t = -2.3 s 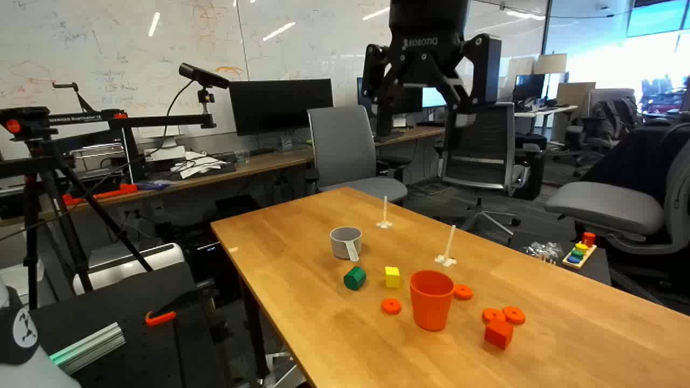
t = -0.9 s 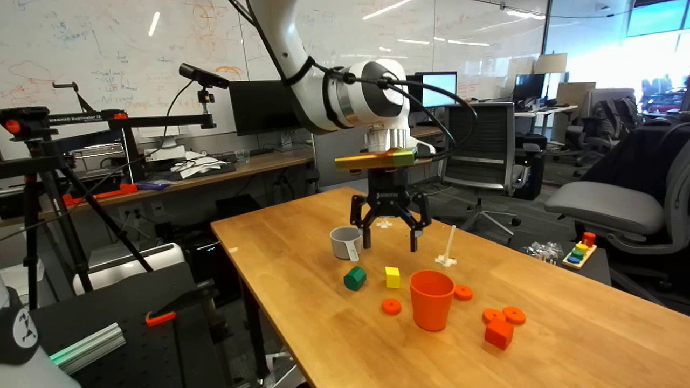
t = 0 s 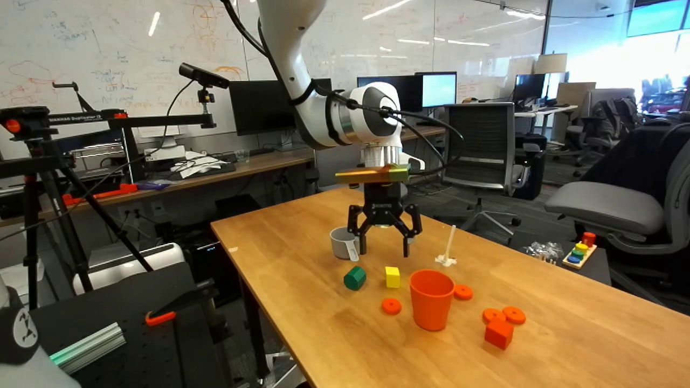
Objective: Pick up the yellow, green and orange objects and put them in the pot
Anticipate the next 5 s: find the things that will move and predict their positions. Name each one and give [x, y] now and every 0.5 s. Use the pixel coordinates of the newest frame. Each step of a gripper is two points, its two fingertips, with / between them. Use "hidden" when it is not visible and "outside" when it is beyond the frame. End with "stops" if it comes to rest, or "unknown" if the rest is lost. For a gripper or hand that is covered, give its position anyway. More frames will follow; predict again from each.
yellow cube: [392, 277] [392, 277] [392, 277] [391, 277] [382, 275] [370, 251] [357, 226] [349, 228] [342, 229] [348, 237] [351, 241]
green block: [355, 278] [355, 284] [355, 290] stops
gripper: [406, 256]/[366, 254] [400, 267]/[362, 265] [407, 282]/[369, 280] [400, 281]/[373, 278] [390, 283]/[377, 281] [370, 261]/[358, 259] [364, 231]/[352, 229] [357, 227]/[345, 225] [347, 234]/[336, 232] [354, 229]/[333, 226] [381, 235]/[348, 232]

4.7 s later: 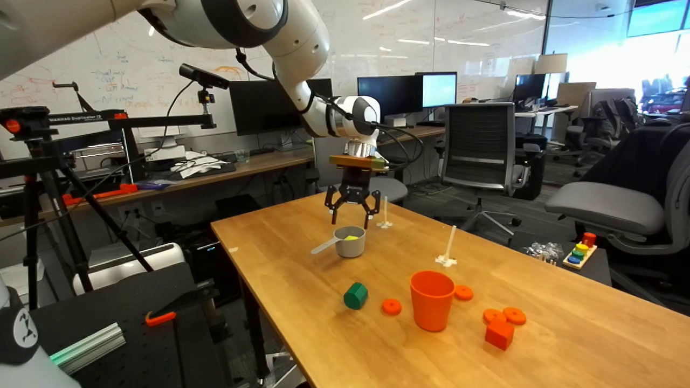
green block: [356, 295] [356, 295] [356, 295] [354, 296] [353, 296] [356, 269] [354, 226] [357, 227] [350, 234] stops
gripper: [365, 229]/[336, 225] [388, 249]/[352, 245] [373, 289]/[336, 281] [367, 308]/[333, 298] [358, 311]/[341, 305] [363, 290]/[346, 286] [362, 230]/[347, 230] [365, 224]/[348, 224] [376, 227]/[345, 226] [422, 208]/[386, 211] [506, 210]/[454, 213]

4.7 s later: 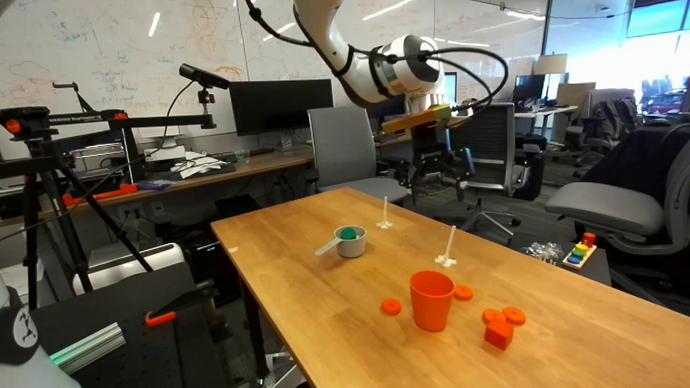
orange cube: [498, 333] [498, 333] [498, 333] [498, 333] [498, 333] [498, 333] [498, 333] [499, 332] [503, 303] [467, 221] [412, 226]
gripper: [458, 201]/[417, 205] [513, 216]/[459, 218] [510, 239]/[457, 237] [528, 266]/[473, 254] [524, 313]/[473, 290] [525, 332]/[476, 306] [524, 346]/[477, 318] [511, 348]/[486, 332] [523, 321]/[503, 310] [475, 228]/[461, 221] [402, 224]/[391, 216]

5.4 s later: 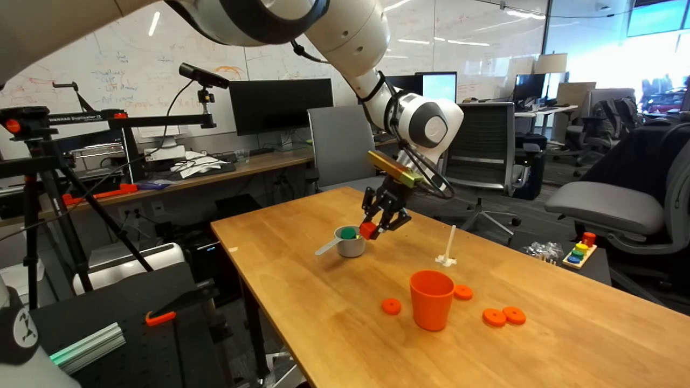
orange cube: [369, 231] [369, 223] [363, 222] [358, 222] [357, 223] [358, 229] stops
gripper: [373, 239]/[363, 231] [373, 232]/[364, 224] [371, 224]/[361, 219] [366, 227]/[355, 224] [366, 227]/[355, 224] [368, 228]/[351, 225] [379, 224]/[351, 220] [426, 212]/[394, 211] [478, 175]/[442, 172] [470, 139]/[434, 135] [437, 143]/[405, 135]

